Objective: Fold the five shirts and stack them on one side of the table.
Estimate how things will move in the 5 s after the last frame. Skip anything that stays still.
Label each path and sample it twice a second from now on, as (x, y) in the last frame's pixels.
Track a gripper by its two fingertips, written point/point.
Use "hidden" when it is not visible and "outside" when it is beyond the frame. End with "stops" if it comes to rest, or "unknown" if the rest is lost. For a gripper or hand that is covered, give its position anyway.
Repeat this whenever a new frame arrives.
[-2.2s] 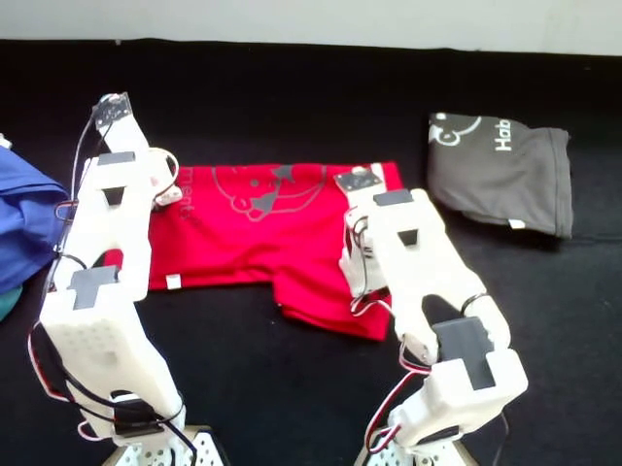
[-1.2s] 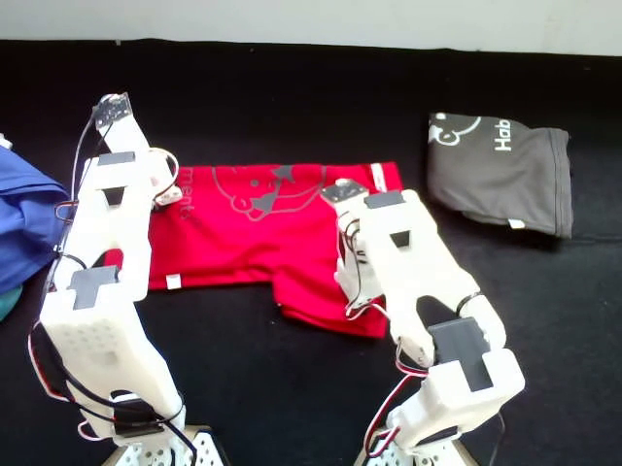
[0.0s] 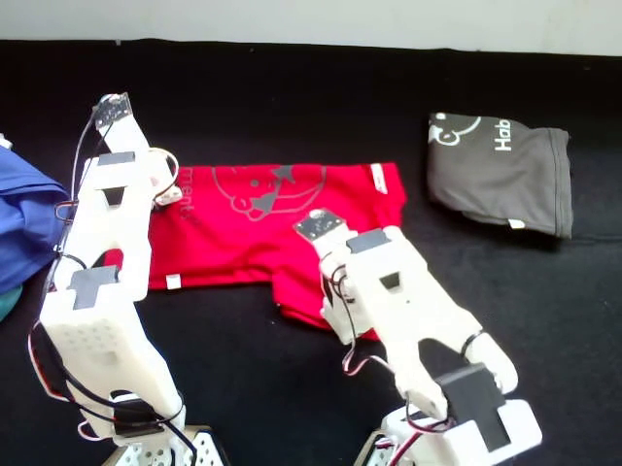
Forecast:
right gripper: (342, 313)/(350, 309) (352, 309)/(360, 305) (369, 305)/(377, 302) (371, 315)/(379, 312) (332, 311)/(342, 305) (318, 312)/(339, 302) (320, 311)/(337, 302) (322, 307)/(338, 298) (314, 320)/(334, 308) (332, 304)/(339, 300) (346, 257)/(353, 254)

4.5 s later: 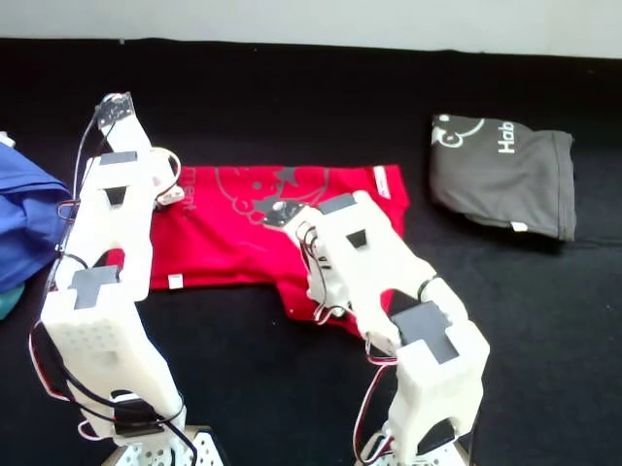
red shirt: (267, 239) (265, 232) (261, 223) (259, 217) stops
right gripper: (332, 304)/(339, 300) (346, 257)/(353, 254) (346, 223)/(353, 220) (348, 189)/(355, 187) (358, 161)/(367, 160) (340, 179)/(352, 177) (316, 195)/(325, 192) (310, 175)/(318, 172) (333, 193)/(341, 191) (303, 211)/(311, 208) (294, 210)/(302, 207)

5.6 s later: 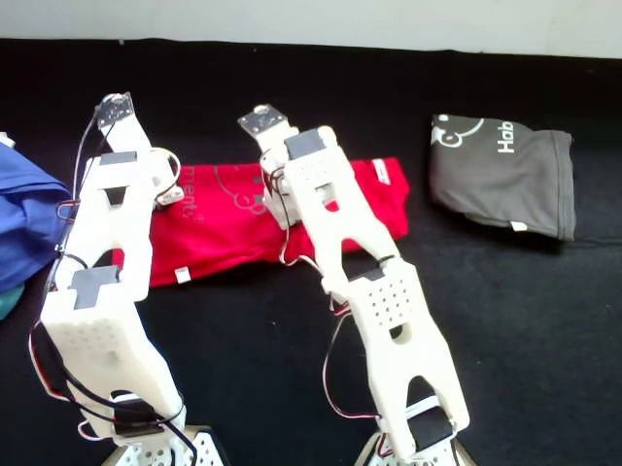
left gripper: (162, 210)/(155, 211) (162, 210)/(155, 211) (162, 210)/(155, 211) (162, 210)/(155, 211) (162, 210)/(155, 211) (162, 210)/(155, 211) (162, 210)/(155, 211) (162, 210)/(155, 211) (161, 204)/(135, 212) (158, 208)/(117, 220) (155, 216)/(109, 228)
right gripper: (284, 209)/(292, 206) (318, 200)/(326, 198) (353, 192)/(360, 190) (377, 193)/(385, 192) (389, 193)/(397, 192) (396, 189)/(404, 188) (387, 262)/(395, 261) (388, 282)/(396, 281) stops

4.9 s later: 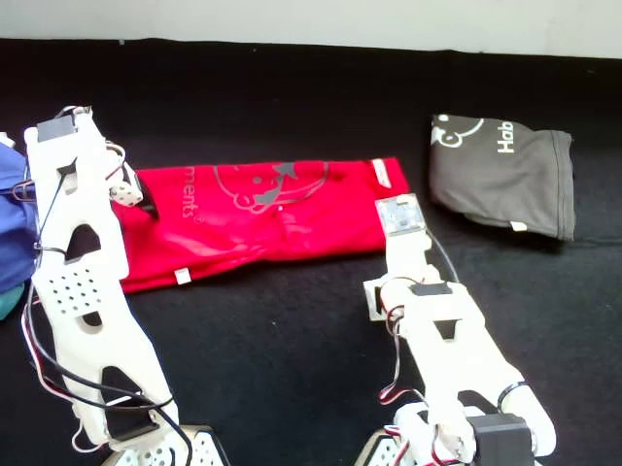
red shirt: (259, 217) (259, 217) (259, 217) (259, 217) (258, 218) (257, 218) (245, 220) (223, 223) (265, 212) (290, 211) (293, 215)
left gripper: (156, 217)/(111, 229) (142, 208)/(97, 221) (150, 228)/(105, 236) (146, 227)/(102, 236) (139, 228)/(104, 238) (137, 230)/(119, 234) (129, 228)/(121, 230) (123, 221)/(115, 223) (247, 190)/(239, 189) (328, 194)/(320, 192) (338, 182)/(317, 177)
right gripper: (388, 282)/(396, 281) (388, 282)/(396, 281) (388, 282)/(396, 281) (388, 282)/(396, 281) (388, 282)/(396, 281) (388, 284)/(396, 283) (397, 295)/(405, 294) (415, 315)/(423, 314) stops

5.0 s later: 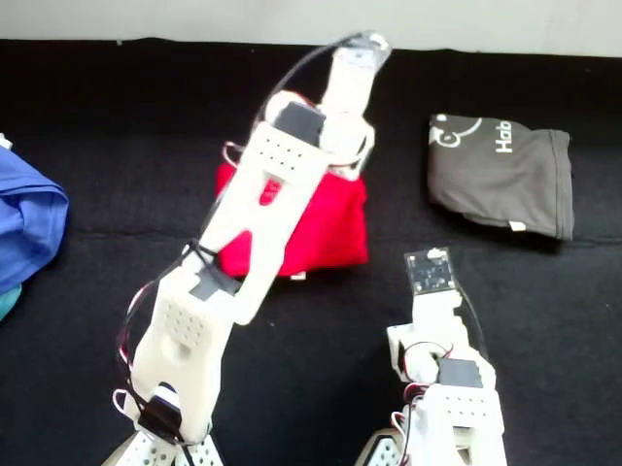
left gripper: (340, 182)/(319, 176) (307, 192)/(286, 192) (344, 239)/(330, 230) (333, 216)/(321, 210) (322, 193)/(311, 189) (304, 174)/(294, 173) (260, 171)/(252, 170) (236, 182)/(228, 181) (222, 176)/(214, 176) (234, 166)/(224, 166) (233, 176)/(223, 176)
right gripper: (415, 315)/(423, 314) (415, 315)/(423, 314) (415, 315)/(423, 314) (415, 315)/(423, 314) (415, 315)/(423, 314) (415, 313)/(423, 312) (399, 282)/(407, 281) (364, 230)/(374, 228) (375, 232)/(386, 230) (384, 201)/(395, 200) (366, 185)/(377, 183)

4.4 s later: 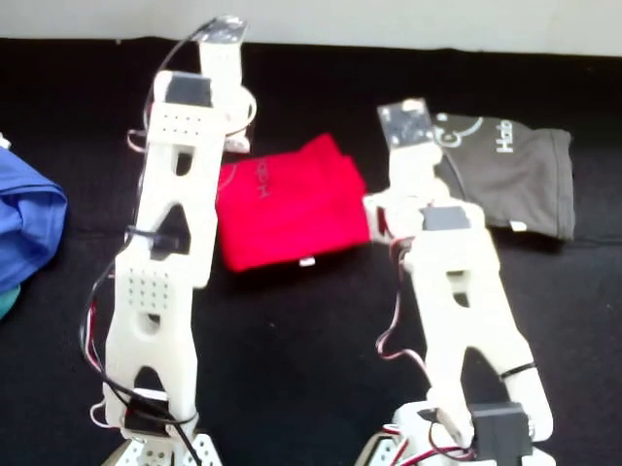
red shirt: (290, 205) (290, 205) (290, 205) (290, 205) (289, 205) (289, 205) (290, 205) (292, 204) (294, 204) (294, 204) (305, 201)
left gripper: (234, 164)/(224, 164) (233, 174)/(223, 174) (232, 183)/(222, 183) (231, 193)/(221, 193) (200, 177)/(190, 177) (180, 174)/(172, 175) (179, 184)/(171, 185) stops
right gripper: (388, 205)/(398, 203) (369, 188)/(380, 186) (351, 171)/(362, 169) (332, 154)/(344, 152) (345, 150)/(361, 148) (335, 155)/(364, 150) (313, 164)/(355, 156) (320, 159)/(359, 153) (326, 158)/(359, 153) (326, 171)/(345, 168) (339, 177)/(347, 175)

